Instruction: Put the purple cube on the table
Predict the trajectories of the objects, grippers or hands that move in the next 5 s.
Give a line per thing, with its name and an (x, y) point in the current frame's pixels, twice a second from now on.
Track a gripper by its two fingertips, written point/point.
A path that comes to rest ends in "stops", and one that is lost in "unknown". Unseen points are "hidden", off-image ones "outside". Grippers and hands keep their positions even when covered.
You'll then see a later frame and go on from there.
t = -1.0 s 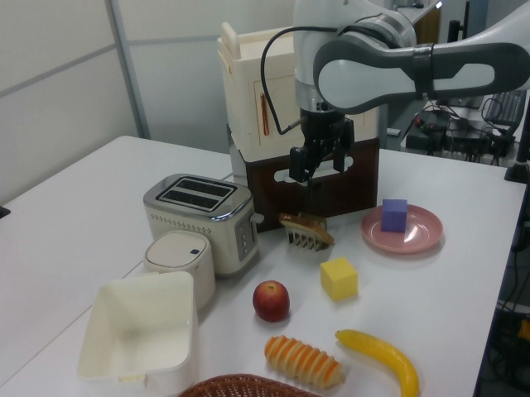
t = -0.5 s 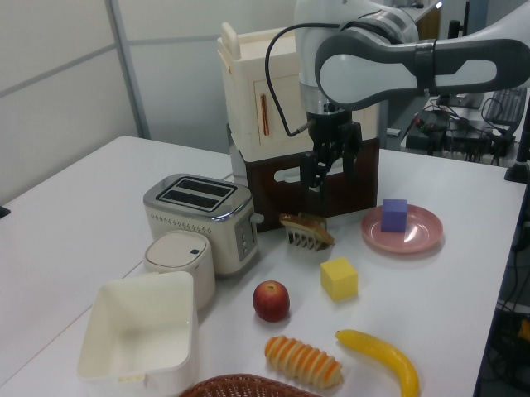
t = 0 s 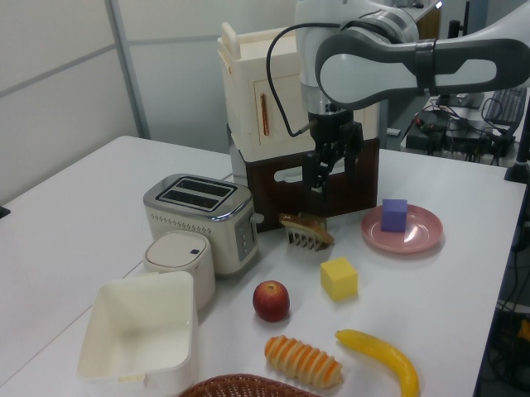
gripper: (350, 176)/(323, 199) (371, 162)/(342, 182) (391, 149)/(359, 165) (399, 162)/(370, 176) (414, 166)/(385, 178) (414, 183)/(385, 196) (412, 194)/(384, 209) (413, 197)/(386, 213) (412, 201)/(386, 217) (410, 202)/(385, 218) (406, 207)/(390, 217)

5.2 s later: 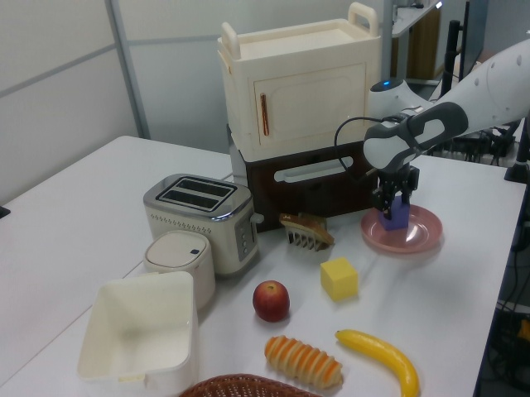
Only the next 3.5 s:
purple cube: (394, 213) (383, 209) (363, 208) (344, 219) (351, 232) (372, 252) (368, 259) (368, 261)
gripper: (406, 207)/(390, 217) (395, 201)/(379, 212) (378, 196)/(363, 208) (356, 211)/(343, 224) (359, 205)/(338, 227) (356, 201)/(333, 223) (336, 175)/(307, 196) (327, 170)/(297, 191)

